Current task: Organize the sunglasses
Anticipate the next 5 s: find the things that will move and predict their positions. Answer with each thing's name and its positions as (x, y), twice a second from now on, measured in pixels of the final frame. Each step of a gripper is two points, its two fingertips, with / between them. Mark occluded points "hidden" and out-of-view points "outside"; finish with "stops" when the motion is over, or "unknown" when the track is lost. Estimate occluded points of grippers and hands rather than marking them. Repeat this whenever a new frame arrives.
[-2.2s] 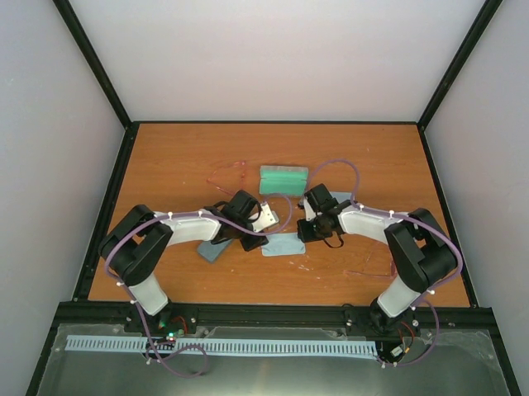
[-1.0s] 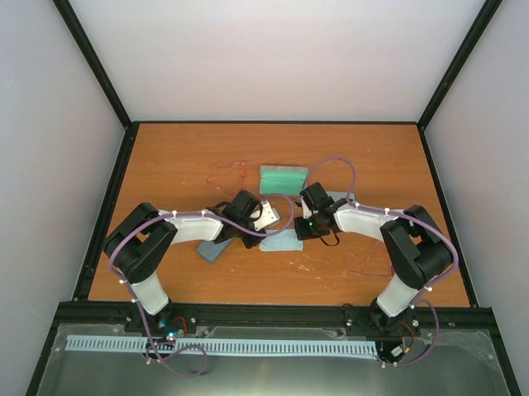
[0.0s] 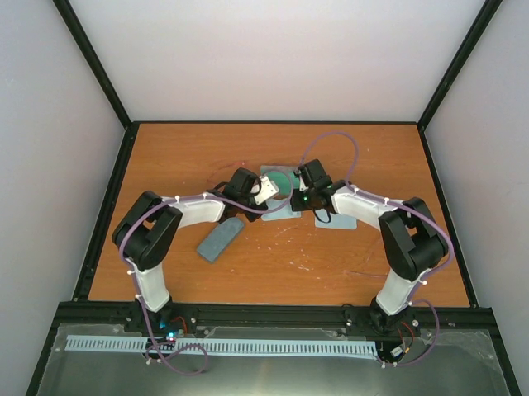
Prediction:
light blue cleaning cloth: (280, 210) (278, 194) (282, 190) stops
left gripper: (264, 211)/(263, 213) (263, 193)/(261, 195) (267, 189)/(265, 191) (267, 189)/(266, 190) (268, 188)/(267, 189) (271, 185)/(264, 193) (267, 186)/(257, 197) (262, 185)/(252, 197) (262, 189)/(251, 201) (262, 192)/(250, 203) (261, 194)/(250, 205)
right gripper: (293, 207)/(294, 210) (293, 196)/(294, 198) (295, 189)/(297, 191) (295, 190)/(297, 192) (295, 189)/(297, 192) (293, 184)/(296, 192) (317, 190)/(323, 202) (368, 217)/(383, 227) (371, 219)/(390, 227) (368, 235)/(390, 241) (365, 245)/(384, 251)

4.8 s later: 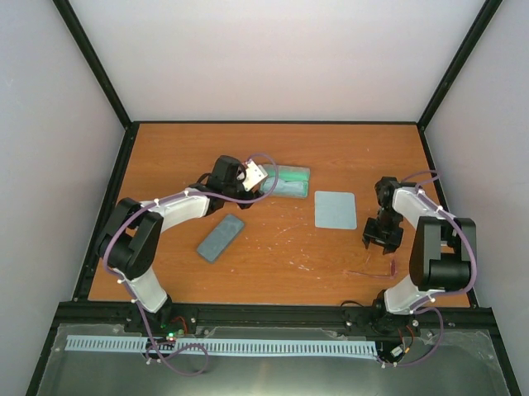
pink sunglasses: (379, 257) (381, 252) (378, 238) (375, 226) (374, 225) (374, 225) (374, 225) (374, 225) (374, 225) (377, 219) (349, 200)
left gripper: (261, 193)/(250, 205) (261, 195)/(250, 206) (260, 196)/(250, 208) (260, 197)/(250, 209) (260, 197)/(250, 209) (262, 198)/(251, 210) (264, 196)/(253, 208) (266, 198)/(254, 209) (267, 199)/(254, 210) (267, 198)/(254, 210) (275, 164)/(277, 175)
right gripper: (365, 247)/(386, 254) (367, 241)/(379, 245) (366, 228)/(372, 231) (362, 212)/(372, 216) (366, 195)/(376, 200) (372, 199)/(382, 203) (376, 214)/(388, 214) (380, 222)/(389, 219) (383, 224)/(387, 223) (383, 218)/(387, 217) (352, 198)/(354, 200)

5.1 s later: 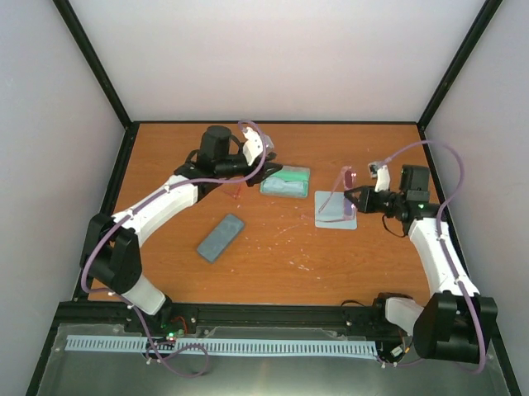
pink sunglasses: (341, 196) (307, 200) (294, 193) (300, 188) (298, 168) (288, 164) (283, 174) (286, 182) (298, 183) (306, 189) (307, 190)
left gripper: (277, 154)/(283, 166) (287, 162)/(290, 172) (300, 177)/(299, 186) (265, 165)/(269, 174) (257, 180)/(261, 188) (275, 195)/(277, 203) (279, 177)/(281, 184) (268, 162)/(271, 169) (266, 157)/(267, 161) (264, 158)/(265, 161) (263, 169)/(262, 172)
right gripper: (344, 193)/(345, 196) (309, 198)/(309, 200) (293, 190)/(294, 192) (302, 184)/(303, 186) (300, 164)/(301, 167) (291, 160)/(292, 163) (282, 172)/(283, 175) (285, 179)/(286, 183) (297, 181)/(298, 184) (305, 188)/(306, 191) (305, 191)/(306, 193)

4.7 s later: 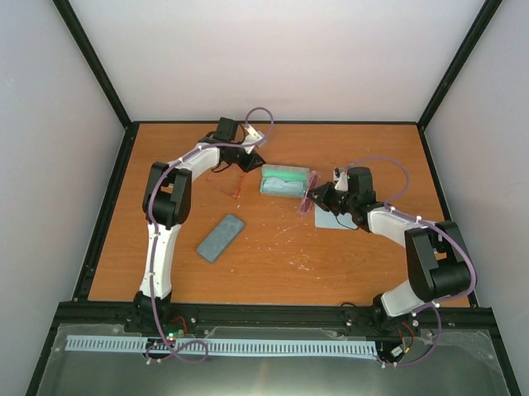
light blue cleaning cloth: (283, 187) (286, 188) (290, 188) (291, 186) stops
pink sunglasses: (308, 193) (305, 190) (298, 185) (293, 180) (291, 181) (287, 181) (289, 179) (297, 176) (302, 178) (298, 182) (294, 184)
left gripper: (264, 161)/(265, 163) (267, 174)/(266, 177) (273, 183)/(272, 186) (274, 184)/(273, 187) (274, 183)/(273, 186) (274, 183)/(273, 186) (270, 179)/(270, 182) (265, 170)/(264, 173) stops
right gripper: (307, 193)/(308, 196) (303, 191)/(304, 193) (296, 185)/(297, 187) (292, 180)/(292, 183) (290, 181)/(291, 184) (286, 181)/(286, 183) (287, 178)/(288, 181) (296, 176)/(296, 178) (300, 178)/(301, 181) (296, 181)/(297, 184) (291, 183)/(293, 185)

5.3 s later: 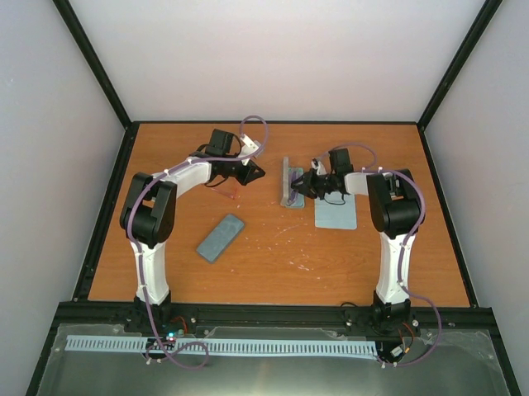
grey case with green lining: (293, 184) (293, 184) (293, 184) (293, 184) (293, 184) (293, 184) (292, 183) (289, 182) (287, 183) (280, 179) (272, 170)
left gripper: (265, 172)/(265, 174) (265, 172)/(265, 174) (267, 172)/(267, 175) (272, 176)/(271, 178) (277, 179)/(276, 181) (280, 175)/(279, 177) (283, 176)/(282, 179) (284, 173)/(283, 176) (289, 178)/(288, 181) (266, 179)/(265, 182) (223, 177)/(223, 180)
right gripper: (290, 184)/(292, 187) (294, 183)/(298, 188) (299, 184)/(302, 187) (300, 179)/(302, 182) (301, 173)/(303, 176) (309, 181)/(311, 184) (303, 185)/(304, 188) (300, 185)/(302, 187) (296, 187)/(298, 190) (286, 185)/(288, 188) (274, 179)/(275, 182)

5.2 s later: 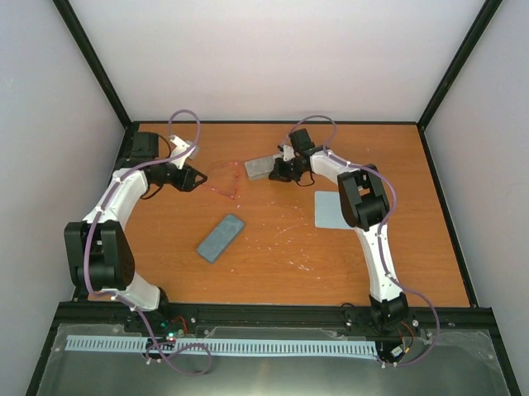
blue-grey glasses case: (221, 238) (221, 238) (221, 238) (233, 235) (246, 233) (245, 231) (243, 230) (242, 228) (242, 226) (246, 227) (257, 228)
left gripper: (206, 176)/(207, 179) (200, 212)/(202, 217) (197, 228)/(195, 236) (219, 239)/(219, 245) (243, 249)/(244, 255) (230, 224)/(232, 229) (225, 218)/(226, 223) (224, 216)/(224, 221) (225, 218)/(224, 223) (233, 225)/(232, 230) (247, 229)/(246, 234)
right gripper: (269, 177)/(270, 179) (269, 184)/(271, 186) (252, 225)/(254, 230) (261, 232)/(264, 237) (271, 238)/(274, 244) (264, 252)/(268, 257) (257, 250)/(260, 256) (258, 240)/(260, 246) (264, 224)/(266, 230) (267, 218)/(270, 225) (280, 212)/(284, 221)

